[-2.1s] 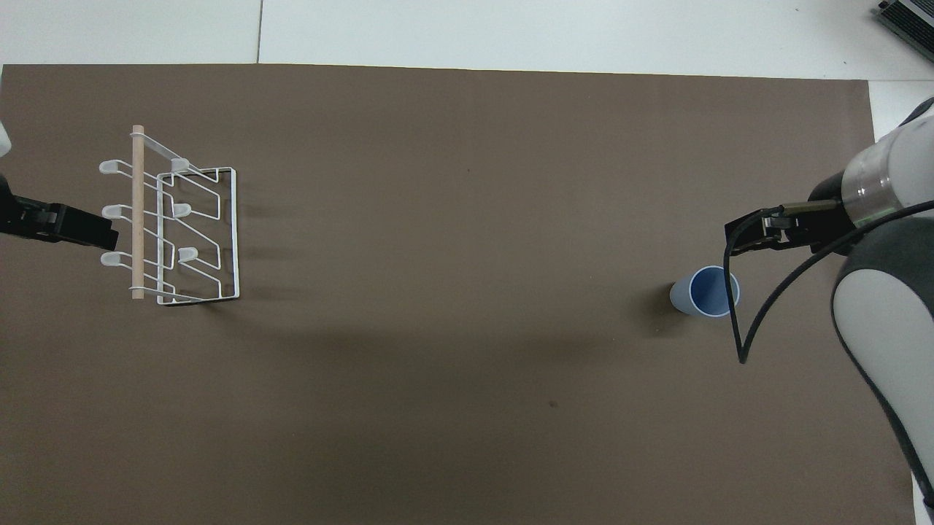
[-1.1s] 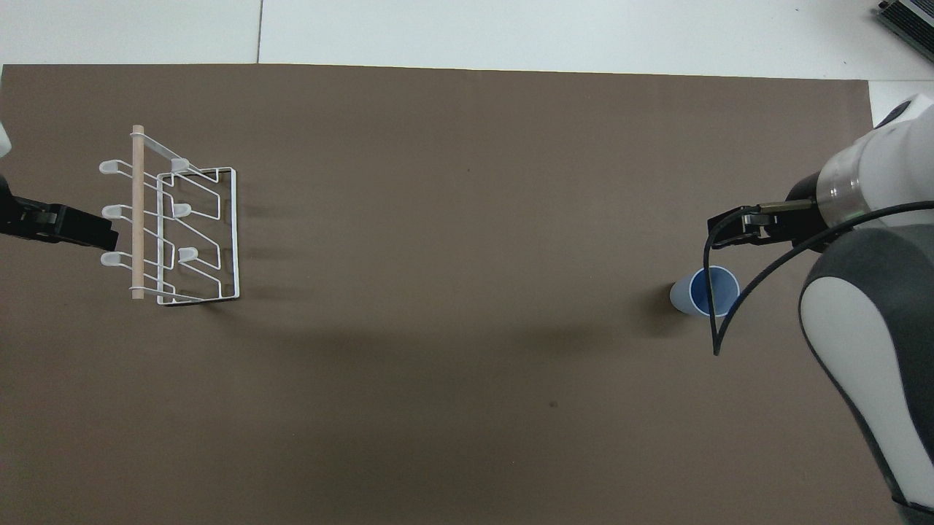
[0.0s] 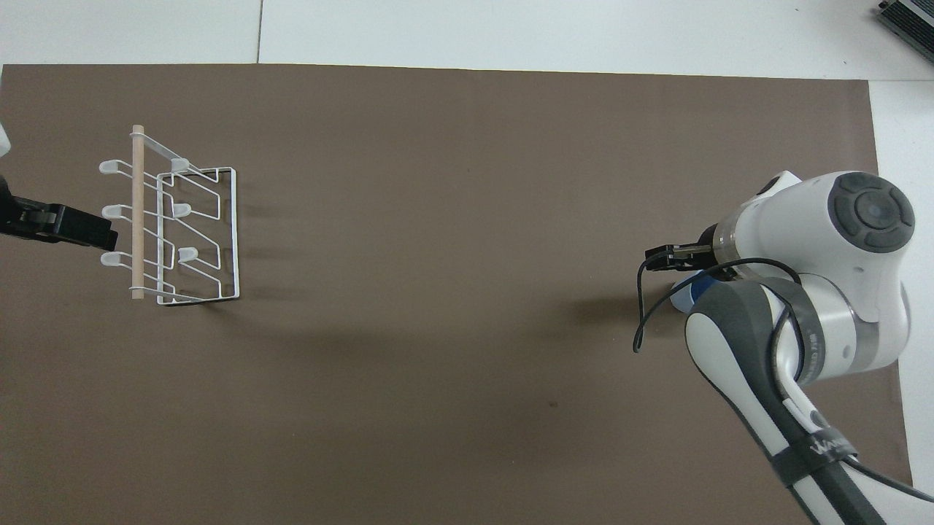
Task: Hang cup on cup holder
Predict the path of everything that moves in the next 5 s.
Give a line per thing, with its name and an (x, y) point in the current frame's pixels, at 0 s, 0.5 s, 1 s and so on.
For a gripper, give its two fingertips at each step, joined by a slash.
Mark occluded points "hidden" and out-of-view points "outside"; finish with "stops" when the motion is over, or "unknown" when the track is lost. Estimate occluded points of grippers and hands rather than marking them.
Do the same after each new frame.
robot's right gripper: (713, 262)/(655, 264) (700, 272)/(645, 273) (699, 273)/(644, 275) (699, 271)/(645, 272) (706, 262)/(650, 264) (707, 269)/(651, 270) (710, 293)/(653, 295) (710, 306)/(654, 309) (717, 302)/(662, 303) (701, 306)/(667, 306) (685, 307)/(682, 307)

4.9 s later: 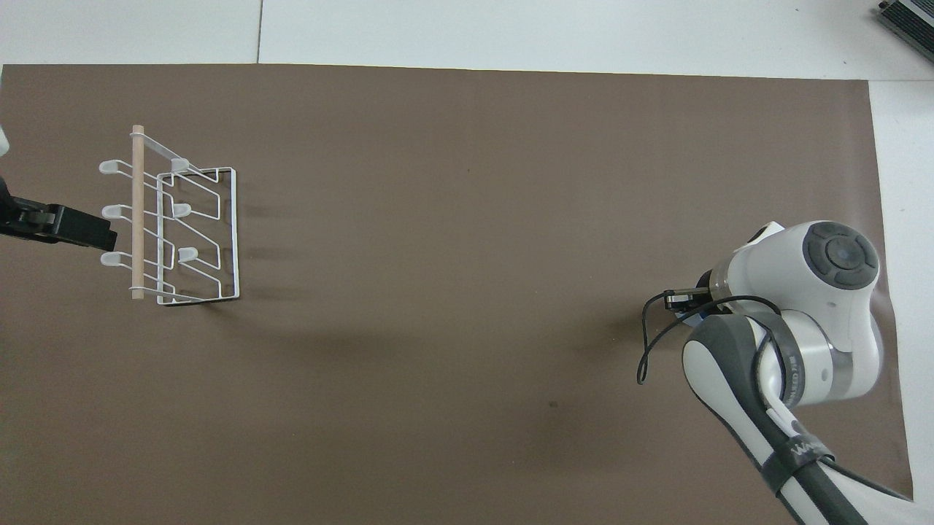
light blue cup: (708, 300) (736, 283) (751, 264) (662, 273) (531, 269) (426, 264) (389, 265) stops
robot's left gripper: (106, 239)/(28, 230) (106, 239)/(28, 230) (106, 241)/(27, 232) (58, 263)/outside (120, 279)/(43, 267) (162, 279)/(110, 237) (218, 297)/(196, 229) (290, 280)/(281, 198) (352, 285)/(348, 197) (378, 295)/(377, 206) (385, 287)/(384, 216)
robot's right gripper: (684, 307)/(682, 307) (708, 284)/(705, 284) (733, 254)/(729, 254) (645, 270)/(642, 269) (513, 256)/(510, 254) (416, 236)/(413, 233) (376, 235)/(374, 231) (377, 234)/(375, 230) stops

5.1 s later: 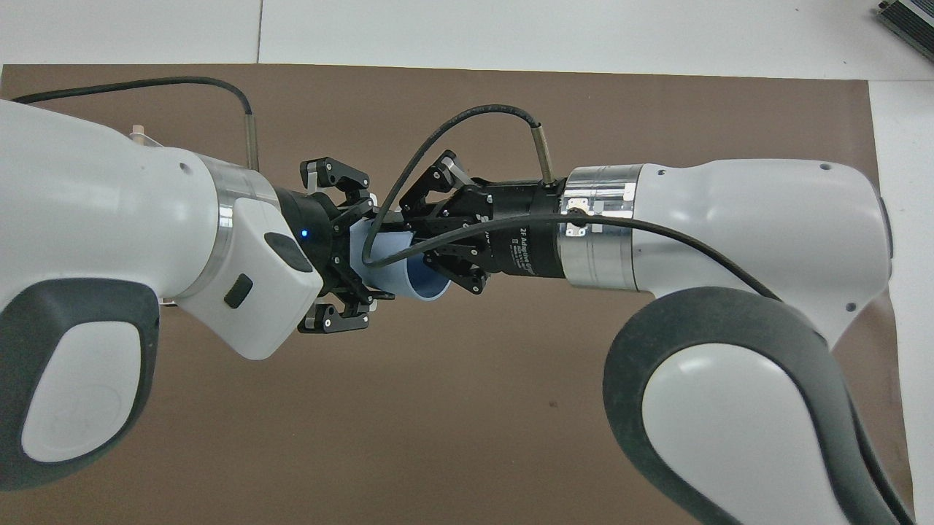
light blue cup: (390, 260) (381, 253) (357, 239) (284, 226) (232, 222) hidden (123, 158) (111, 142) (107, 137) hidden hidden
robot's left gripper: (384, 287)/(384, 216) (379, 284)/(377, 214) (348, 271)/(347, 202) (250, 254)/(252, 186) (150, 242)/(156, 173) (122, 220)/(132, 155) (131, 190)/(140, 132) (103, 174)/(111, 118) (96, 174)/(103, 119) (109, 175)/(107, 120) (112, 176)/(109, 120)
robot's right gripper: (381, 229)/(379, 225) (384, 239)/(374, 215) (391, 249)/(371, 205) (394, 245)/(373, 206) (448, 241)/(415, 229) (555, 252)/(518, 259) (635, 274)/(600, 283) (709, 261)/(671, 265) (724, 277)/(679, 281) (763, 300)/(690, 300) (763, 280)/(686, 281)

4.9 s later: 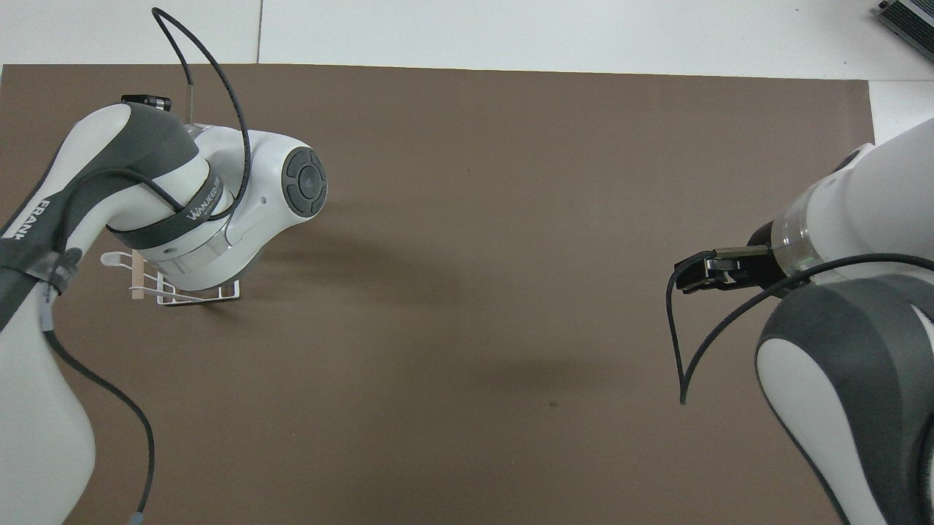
robot's left gripper: (111, 175)/(109, 121) (114, 181)/(110, 114) (115, 186)/(90, 117) (130, 202)/(69, 147) (130, 234)/(50, 197) (131, 249)/(48, 226) (86, 257)/(6, 247) (78, 257)/outside (79, 255)/outside (53, 252)/outside (50, 254)/outside
robot's right gripper: (764, 285)/(688, 286) (755, 265)/(678, 266) (747, 262)/(670, 265) (737, 263)/(661, 268) stops

